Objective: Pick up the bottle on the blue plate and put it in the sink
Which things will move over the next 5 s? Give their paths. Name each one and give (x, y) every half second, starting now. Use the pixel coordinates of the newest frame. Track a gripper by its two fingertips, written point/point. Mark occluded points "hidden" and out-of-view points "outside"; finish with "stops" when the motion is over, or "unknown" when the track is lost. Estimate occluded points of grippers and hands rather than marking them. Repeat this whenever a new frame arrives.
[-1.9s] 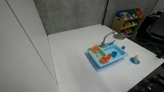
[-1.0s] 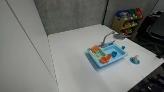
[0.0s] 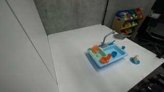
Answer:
gripper: (162, 24)/(151, 26) (144, 21)/(132, 23) (138, 25)/(126, 27) (138, 29)/(127, 30) (138, 33)/(126, 34) (137, 33)/(125, 33) (133, 35)/(123, 34) (132, 40)/(122, 39) (135, 43)/(125, 42) (138, 47)/(128, 45) (143, 52)/(133, 50)

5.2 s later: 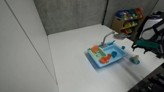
small cream bottle: (136, 59) (136, 59) (136, 59) (136, 59) (136, 59) (136, 58) (134, 54) (132, 49) (129, 45) (128, 44) (126, 45)
gripper: (144, 54)/(134, 51) (144, 55)/(134, 53) (143, 55)/(133, 53) (142, 57)/(133, 55) (140, 58)/(132, 57) (137, 58)/(134, 57) (137, 53)/(134, 52) (133, 49)/(130, 48) (130, 44)/(127, 44) (129, 43)/(126, 43) (128, 44)/(125, 44)

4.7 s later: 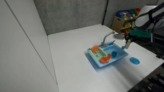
small cream bottle: (128, 44) (124, 45) (118, 45) (112, 45) (109, 46) (108, 48) (108, 49) (108, 51) (108, 52) stops
gripper: (129, 44)/(126, 43) (125, 45)/(122, 44) (119, 44)/(117, 44) (113, 44)/(110, 44) (110, 45)/(108, 45) (109, 47)/(106, 47) (109, 48)/(106, 48) (109, 50)/(106, 49) (108, 51)/(106, 50) (109, 51)/(106, 51) (110, 51)/(106, 51)

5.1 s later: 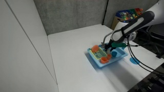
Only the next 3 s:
gripper: (110, 51)/(106, 51) (112, 49)/(105, 49) (112, 44)/(105, 43) (117, 42)/(109, 42) (123, 39)/(115, 40) (129, 35)/(120, 36) (138, 27)/(128, 29)

